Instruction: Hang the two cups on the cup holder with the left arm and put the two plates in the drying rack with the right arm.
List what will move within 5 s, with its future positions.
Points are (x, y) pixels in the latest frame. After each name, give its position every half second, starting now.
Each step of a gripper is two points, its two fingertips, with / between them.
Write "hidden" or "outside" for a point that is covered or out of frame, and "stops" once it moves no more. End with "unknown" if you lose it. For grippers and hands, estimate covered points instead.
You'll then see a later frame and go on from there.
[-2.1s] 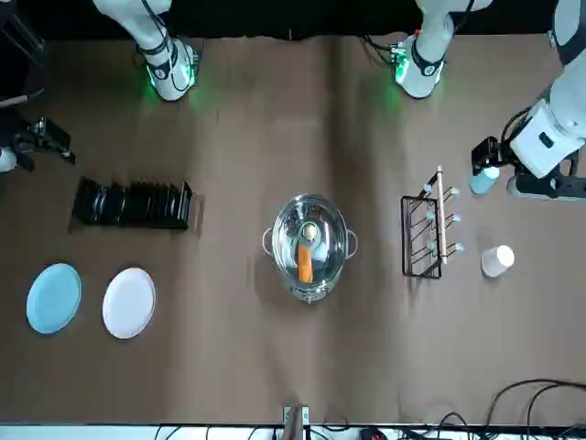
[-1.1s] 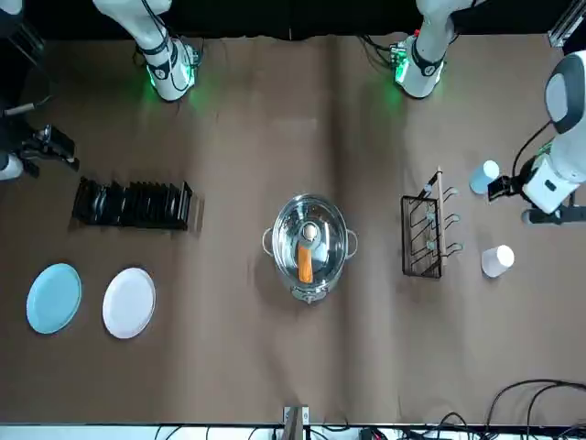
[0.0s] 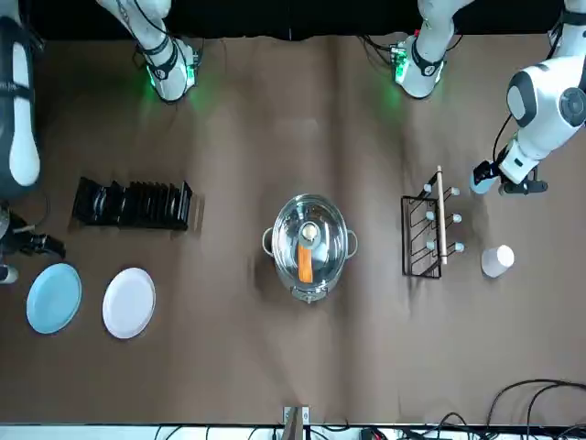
light blue cup: (484, 178) (484, 178) (484, 178) (486, 180) (487, 183) (503, 193) (495, 204) (471, 214) (466, 218) (462, 221) (458, 223)
light blue plate: (54, 298) (54, 298) (54, 298) (54, 298) (54, 297) (54, 287) (49, 260) (45, 222) (50, 198) (63, 192) (77, 192)
left gripper: (65, 256)/(63, 247) (43, 277)/(44, 268) (35, 290)/(39, 278) (37, 289)/(41, 279) (37, 289)/(40, 280) (30, 283)/(32, 275) (17, 261)/(18, 254) (18, 227)/(19, 221) (38, 203)/(39, 198) (54, 197)/(55, 191) (62, 204)/(64, 199)
right gripper: (475, 184)/(475, 171) (478, 184)/(477, 171) (475, 181)/(475, 168) (476, 181)/(477, 168) (479, 182)/(480, 170) (492, 194)/(493, 181) (483, 207)/(483, 195) (459, 219)/(459, 208) (454, 223)/(454, 212) (451, 227)/(451, 215) (450, 231)/(450, 219)

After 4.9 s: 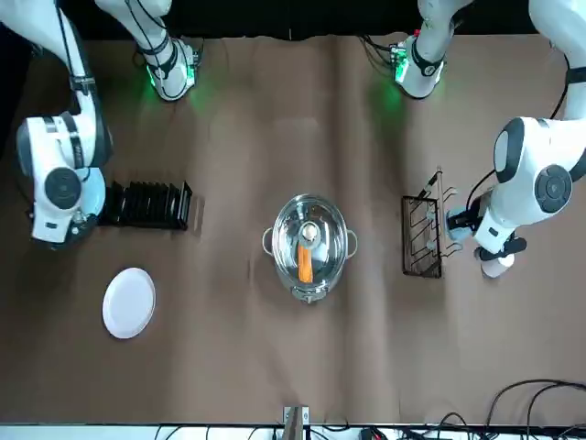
white cup: (497, 261) (497, 261) (497, 261) (497, 261) (498, 260) (499, 260) (499, 261) (501, 264) (487, 260) (473, 255) (466, 255)
light blue plate: (75, 192) (84, 193) hidden hidden (92, 196) stops
white plate: (129, 302) (129, 302) (129, 302) (129, 302) (129, 302) (129, 302) (129, 302) (128, 303) (127, 305) (127, 306) (117, 299)
left gripper: (60, 203)/(62, 198) (66, 206)/(68, 201) (73, 210)/(75, 204) (73, 212)/(76, 205) (70, 220)/(76, 211) (105, 245)/(104, 234) (107, 283)/(110, 272) (117, 297)/(122, 290) (112, 299)/(117, 292) (106, 300)/(110, 292) (89, 291)/(94, 285)
right gripper: (449, 229)/(449, 217) (453, 235)/(453, 224) (483, 245)/(483, 233) (495, 258)/(495, 245) (495, 254)/(494, 241) (492, 256)/(491, 244) (487, 265)/(487, 251) (493, 270)/(493, 255) (483, 271)/(481, 259) (472, 271)/(468, 262) (467, 274)/(462, 265)

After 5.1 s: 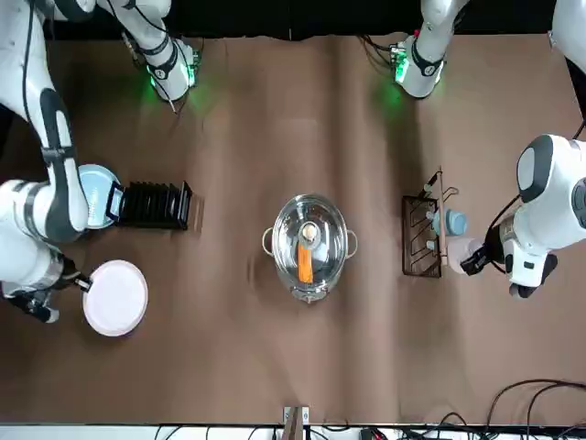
white cup: (465, 255) (463, 256) (459, 258) (454, 256) (451, 255) stops
white plate: (115, 298) (94, 252) (73, 224) (74, 202) hidden hidden (109, 193) (112, 195) stops
left gripper: (87, 290)/(92, 283) (69, 251)/(71, 245) (56, 225)/(57, 219) (56, 210)/(58, 204) (67, 206)/(69, 200) (80, 207)/(82, 201) (90, 210)/(92, 204) (95, 211)/(97, 206) (99, 213)/(101, 206) (107, 213)/(108, 202) (115, 213)/(115, 199)
right gripper: (466, 274)/(461, 265) (464, 276)/(460, 267) (461, 278)/(456, 268) (458, 282)/(453, 272) (463, 273)/(459, 262) (475, 253)/(472, 239) (481, 232)/(480, 216) (489, 193)/(487, 175) (482, 185)/(480, 166) stops

